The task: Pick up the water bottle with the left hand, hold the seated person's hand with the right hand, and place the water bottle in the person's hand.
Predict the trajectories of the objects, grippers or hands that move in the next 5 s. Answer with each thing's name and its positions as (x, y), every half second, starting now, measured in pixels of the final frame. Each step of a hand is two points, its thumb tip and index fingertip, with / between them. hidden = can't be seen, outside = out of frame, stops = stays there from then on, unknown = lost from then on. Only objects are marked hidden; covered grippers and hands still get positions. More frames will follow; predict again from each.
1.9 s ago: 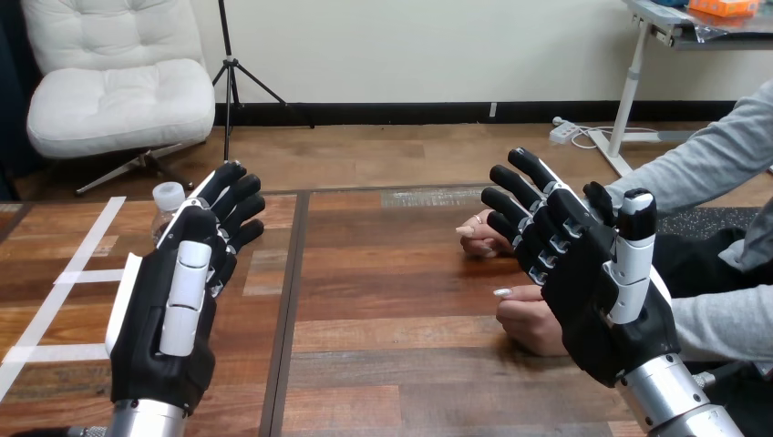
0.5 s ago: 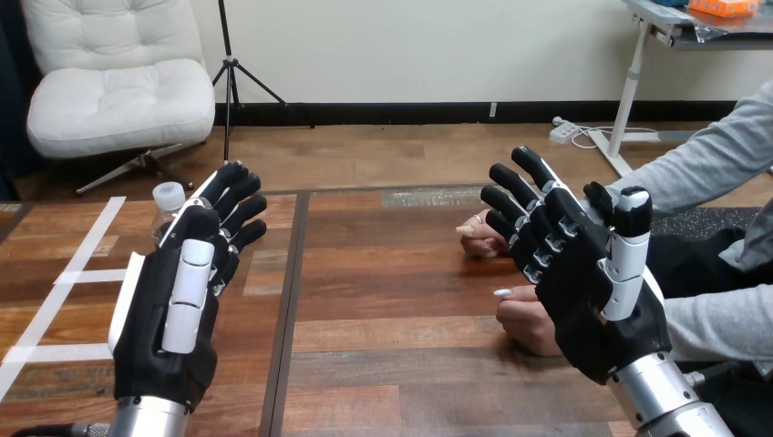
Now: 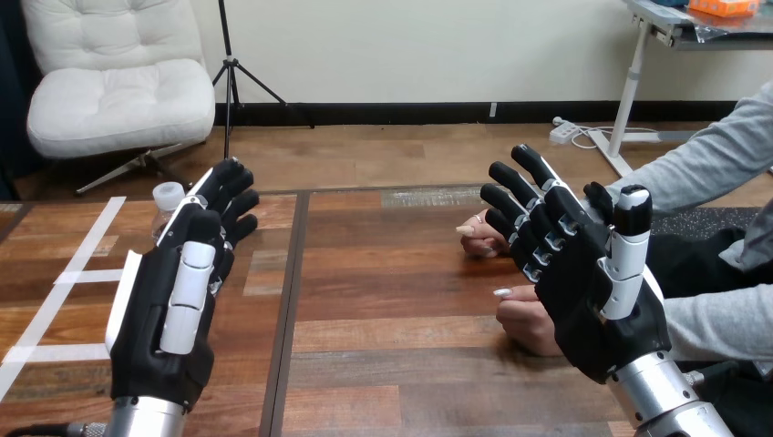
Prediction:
left robot hand: (207, 215)/(232, 162) (214, 220)/(231, 147) (215, 187)/(208, 104) (195, 142)/(182, 53) (160, 104)/(144, 13) (121, 84)/(110, 2) (101, 93)/(102, 28) (118, 108)/(101, 54) (174, 142)/(101, 80) (214, 186)/(99, 107) (221, 211)/(94, 123)

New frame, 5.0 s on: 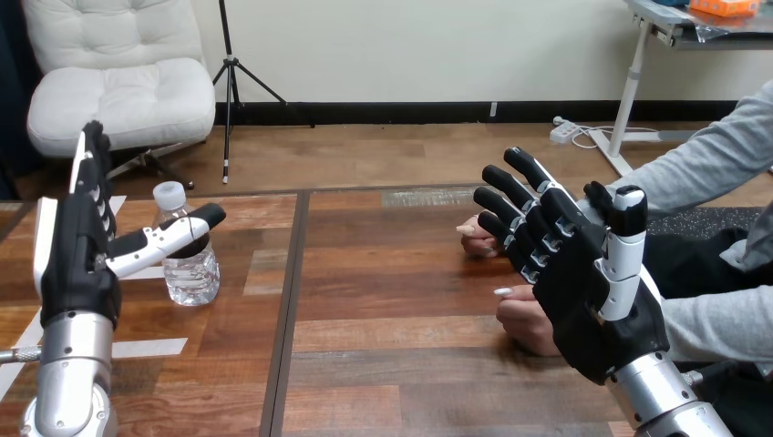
left robot hand: (221, 211)/(94, 123) (225, 225)/(101, 141) (232, 237)/(117, 158) (236, 239)/(126, 172) (243, 236)/(136, 183) (243, 232)/(134, 181) (234, 219)/(117, 170) (226, 209)/(102, 161) (224, 206)/(95, 157) (225, 205)/(100, 159) (229, 193)/(110, 163)

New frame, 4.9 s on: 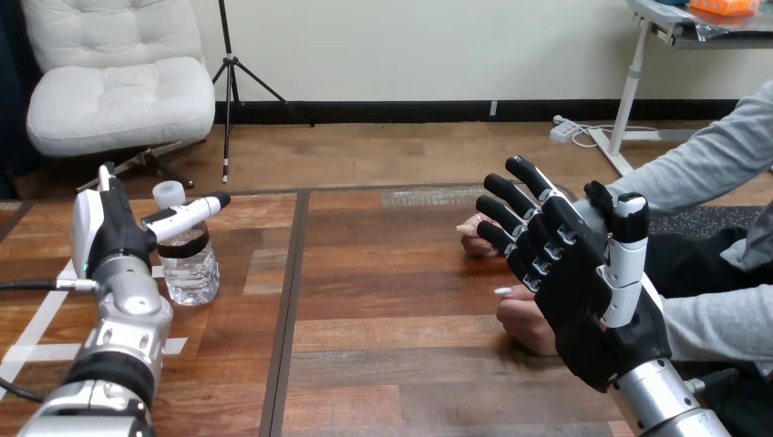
left robot hand: (228, 197)/(108, 164) (233, 179)/(120, 159) (237, 161)/(132, 153) (244, 154)/(146, 144) (246, 156)/(156, 140) (242, 159)/(154, 140) (235, 159)/(148, 139) (227, 161)/(139, 138) (225, 163)/(130, 146) (222, 164)/(123, 151) (218, 170)/(113, 159)

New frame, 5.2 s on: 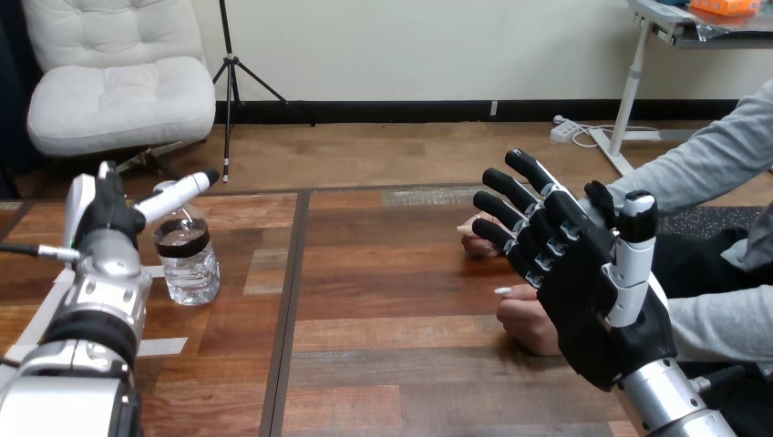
clear plastic water bottle: (185, 247) (185, 247) (185, 247) (185, 247) (185, 247) (185, 247) (185, 247) (187, 247) (189, 247) (198, 243) (202, 240)
left robot hand: (216, 174)/(108, 164) (220, 187)/(115, 178) (224, 200)/(122, 191) (230, 215)/(133, 204) (237, 231)/(149, 215) (237, 247)/(149, 218) (229, 257)/(157, 226) (218, 258)/(166, 237) (218, 255)/(171, 236) (224, 250)/(179, 232) (228, 248)/(184, 230)

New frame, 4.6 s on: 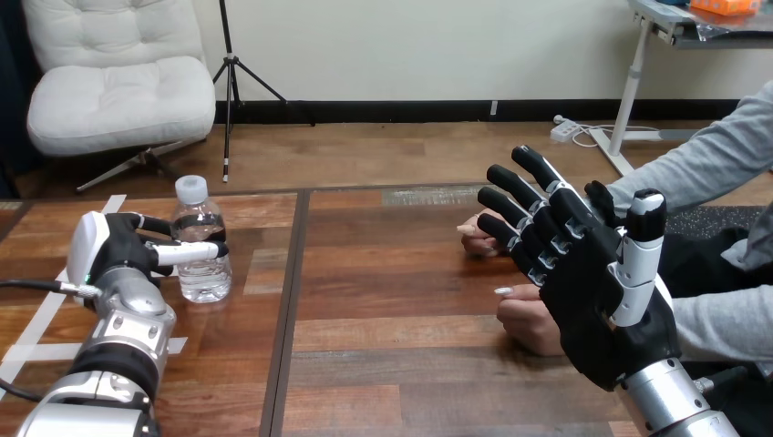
clear plastic water bottle: (201, 241) (203, 240) (205, 239) (202, 233) (203, 231) (203, 230) (206, 226) (211, 220) (217, 214) (221, 213) (225, 223)
left robot hand: (226, 249)/(181, 231) (229, 248)/(184, 229) (232, 247)/(187, 228) (228, 240)/(184, 222) (230, 238)/(185, 218) (230, 237)/(185, 218) (233, 234)/(187, 214) (238, 227)/(191, 206) (243, 221)/(196, 199) (246, 222)/(198, 198) (250, 232)/(201, 208)
right robot hand: (647, 197)/(517, 151) (647, 197)/(517, 151) (647, 197)/(517, 151) (647, 197)/(517, 151) (647, 197)/(517, 151) (647, 197)/(517, 151) (647, 197)/(517, 151) (645, 198)/(516, 153) (638, 200)/(512, 157) (612, 216)/(505, 180) (580, 240)/(501, 210)

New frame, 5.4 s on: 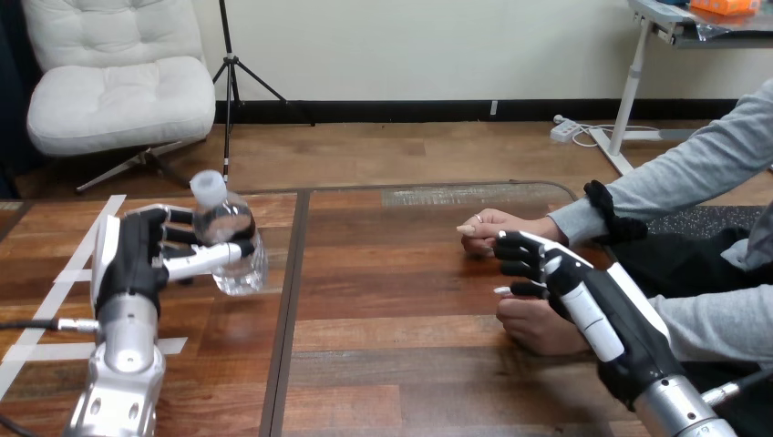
clear plastic water bottle: (230, 237) (242, 262) (251, 279) (259, 273) (269, 250) (273, 234) (274, 231) (272, 229) (269, 228) (265, 226) (264, 224)
left robot hand: (252, 246)/(204, 221) (263, 273)/(216, 245) (273, 289)/(227, 260) (281, 284)/(235, 252) (290, 264)/(244, 226) (295, 249)/(248, 209) (297, 247)/(249, 206) (295, 245)/(246, 203) (291, 244)/(242, 202) (287, 242)/(239, 201) (285, 241)/(236, 200)
right robot hand: (552, 260)/(499, 237) (528, 286)/(507, 247) (502, 311)/(505, 250) (498, 310)/(500, 240) (501, 299)/(507, 222) (508, 286)/(513, 205) (514, 290)/(519, 209) (519, 296)/(524, 217) (523, 303)/(527, 228) (529, 309)/(532, 238) (539, 310)/(545, 243)

